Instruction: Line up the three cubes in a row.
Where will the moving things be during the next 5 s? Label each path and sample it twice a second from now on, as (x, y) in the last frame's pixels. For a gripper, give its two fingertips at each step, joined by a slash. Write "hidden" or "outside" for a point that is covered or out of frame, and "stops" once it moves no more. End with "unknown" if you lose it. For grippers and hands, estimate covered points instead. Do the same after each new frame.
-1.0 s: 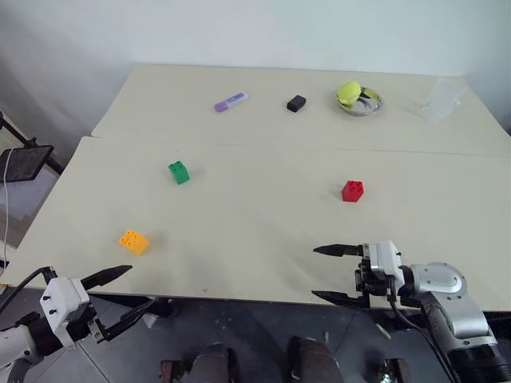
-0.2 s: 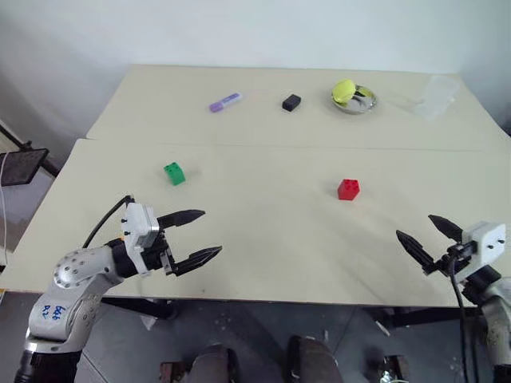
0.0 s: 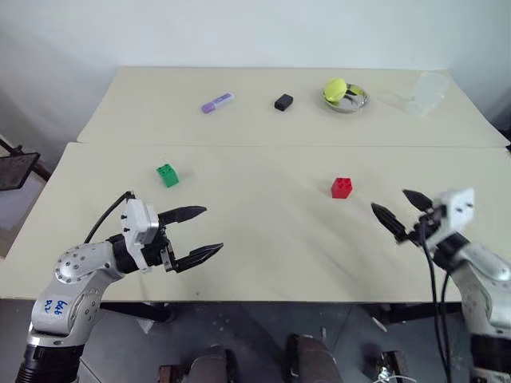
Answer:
red cube: (342, 188) (344, 189) (325, 195) (308, 226) (309, 225) (315, 226) (309, 225) (308, 225) (311, 225) (313, 225) (316, 225)
green cube: (168, 176) (171, 173) (166, 175) (165, 175) (169, 174) (177, 171) (166, 173) (167, 177) (193, 190) (225, 204) (258, 219)
left gripper: (207, 209)/(224, 244) (208, 217)/(221, 255) (204, 225)/(219, 262) (187, 225)/(206, 260) (106, 208)/(138, 234) (60, 228)/(94, 238) (145, 168)/(169, 185) (162, 167)/(180, 179) (191, 177)/(204, 194) (229, 185)/(236, 209) (266, 193)/(268, 224)
right gripper: (402, 190)/(371, 203) (350, 184)/(330, 187) (329, 193)/(316, 203) (312, 214)/(306, 237) (313, 197)/(314, 231) (313, 181)/(308, 222) (323, 191)/(314, 233) (332, 194)/(319, 237) (334, 200)/(323, 242) (336, 208)/(327, 250) (338, 216)/(331, 258)

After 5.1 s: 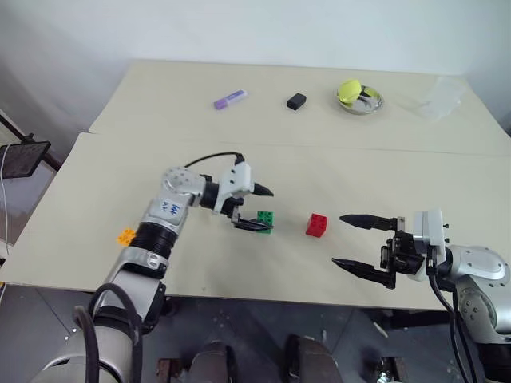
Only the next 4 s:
orange cube: (131, 240) (126, 243) (131, 239) (121, 245) (147, 236) (177, 226) (207, 216) stops
left gripper: (274, 195)/(274, 227) (117, 170)/(141, 201) (41, 275)/(77, 289) (100, 243)/(126, 255) (138, 228)/(153, 243) (173, 215)/(180, 235) (208, 201)/(208, 227) (166, 191)/(176, 220) (149, 188)/(164, 216)
right gripper: (339, 218)/(331, 259) (307, 211)/(307, 258) (270, 226)/(277, 277) (275, 227)/(281, 275) (287, 225)/(289, 272) (302, 224)/(300, 269) (316, 223)/(311, 266) (331, 204)/(328, 245) (338, 191)/(335, 231)

